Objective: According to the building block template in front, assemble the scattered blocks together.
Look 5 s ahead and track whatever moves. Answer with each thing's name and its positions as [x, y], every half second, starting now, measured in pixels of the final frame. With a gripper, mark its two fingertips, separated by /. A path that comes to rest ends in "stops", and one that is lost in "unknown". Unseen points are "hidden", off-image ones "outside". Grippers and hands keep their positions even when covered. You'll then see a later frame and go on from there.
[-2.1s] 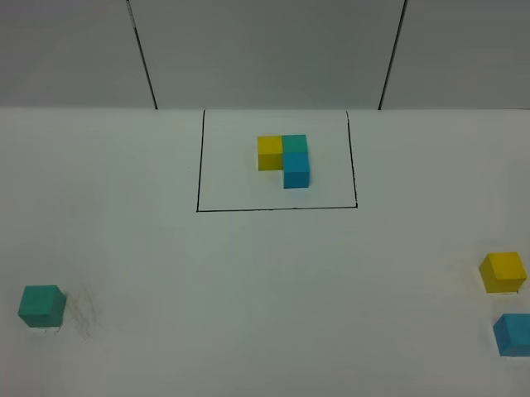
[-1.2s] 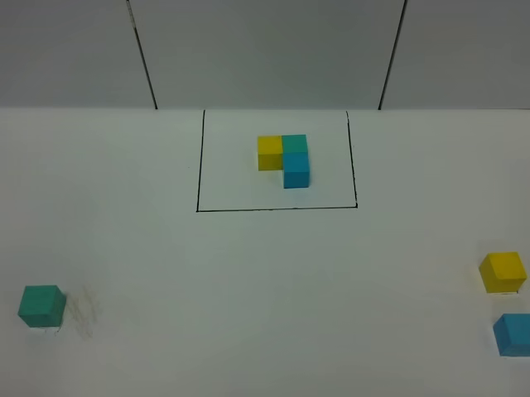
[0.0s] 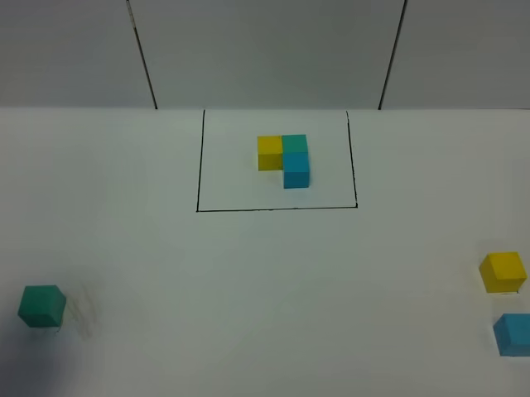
green cube: [42, 306] [42, 306] [42, 306] [42, 306] [42, 306] [44, 295] [129, 246] [234, 232] [280, 261] [300, 280] [299, 282]
left gripper: outside outside [46, 304]/[33, 291] [52, 306]/[36, 294] [58, 309]/[39, 298] [58, 296]/[39, 286] [133, 262]/[128, 238] [233, 261]/[237, 226] [279, 290]/[283, 255] [291, 310]/[303, 275] [288, 312]/[303, 277]

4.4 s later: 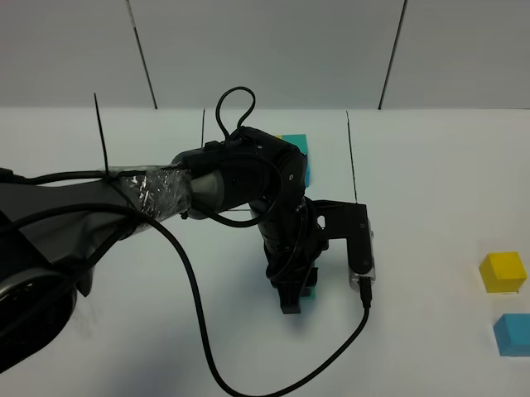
left gripper: [291, 309]/[303, 275] [289, 312]/[303, 277] [286, 314]/[303, 280] [291, 283]/[311, 276] [128, 150]/[155, 136] outside outside outside outside outside outside

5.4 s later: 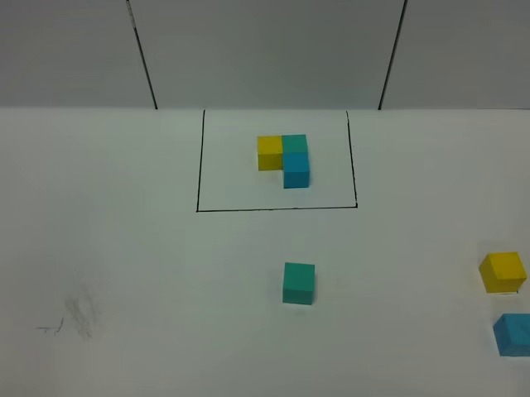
yellow cube: [503, 272] [503, 272] [503, 272] [503, 272] [503, 272] [503, 272] [490, 267] [438, 244] [387, 222] [263, 236] [240, 248]
right gripper: outside outside outside outside [519, 226]/[502, 231] [499, 246]/[483, 253] [474, 261]/[459, 266] [434, 259]/[420, 249] [394, 257]/[381, 233] [272, 267]/[261, 236] [237, 277]/[239, 244]

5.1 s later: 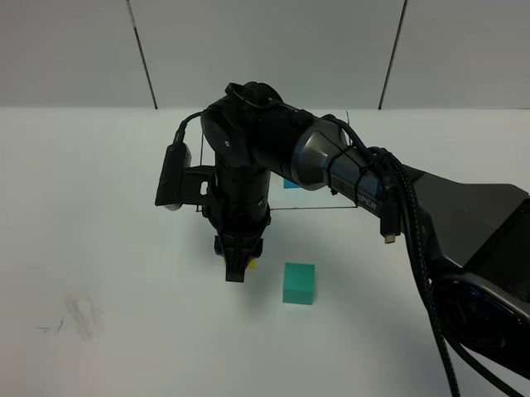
yellow cube: [241, 250] [256, 258] [264, 268] [267, 280] [266, 278] [273, 282] stops
right gripper: [235, 278]/[239, 246] [249, 284]/[254, 253] [257, 292]/[263, 262] [261, 301]/[266, 273] [263, 302]/[266, 272] [271, 308]/[273, 277] [271, 308]/[273, 279] [269, 310]/[272, 283] [266, 267]/[277, 251] [338, 213]/[349, 212] [489, 244]/[473, 240]

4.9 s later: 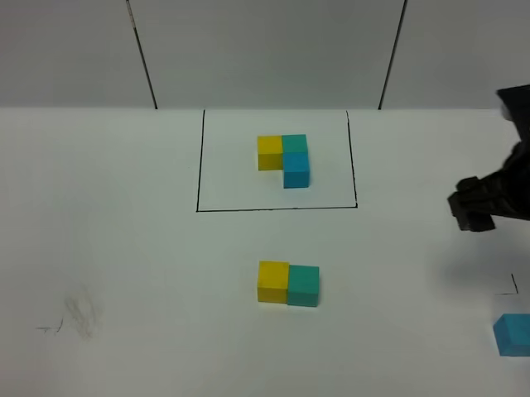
blue cube: [516, 335] [516, 335] [516, 335] [516, 335] [521, 332] [456, 317] [398, 328] [376, 331] [325, 372] [305, 358] [319, 357]
right gripper: [480, 229]/[464, 226] [514, 291]/[502, 282] [515, 323]/[503, 315] [502, 333]/[490, 333] [515, 335]/[505, 325] [460, 327]/[439, 316] [398, 340]/[382, 328] [362, 348]/[371, 327] [317, 382]/[313, 365] [297, 365]/[294, 348] [308, 365]/[316, 348]

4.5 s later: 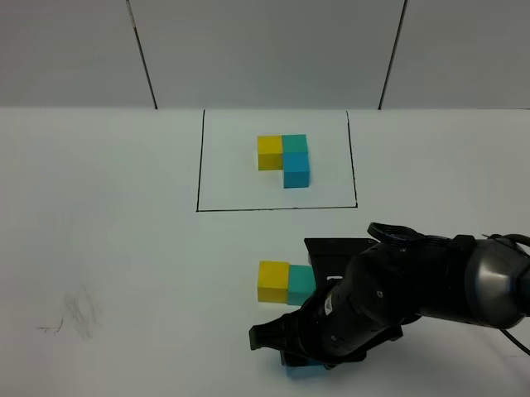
blue cube: [305, 357] [319, 357] [334, 357] [349, 357] [331, 335] [322, 348] [308, 340] [294, 331] [299, 328] [298, 320] [300, 316]
right gripper: [296, 364]/[293, 347] [308, 365]/[317, 348] [320, 366]/[340, 348] [332, 366]/[363, 349] [314, 343]/[348, 329] [299, 343]/[345, 351] [285, 337]/[331, 343] [271, 331]/[317, 334] [276, 328]/[322, 330] [276, 320]/[321, 323] [278, 316]/[323, 319]

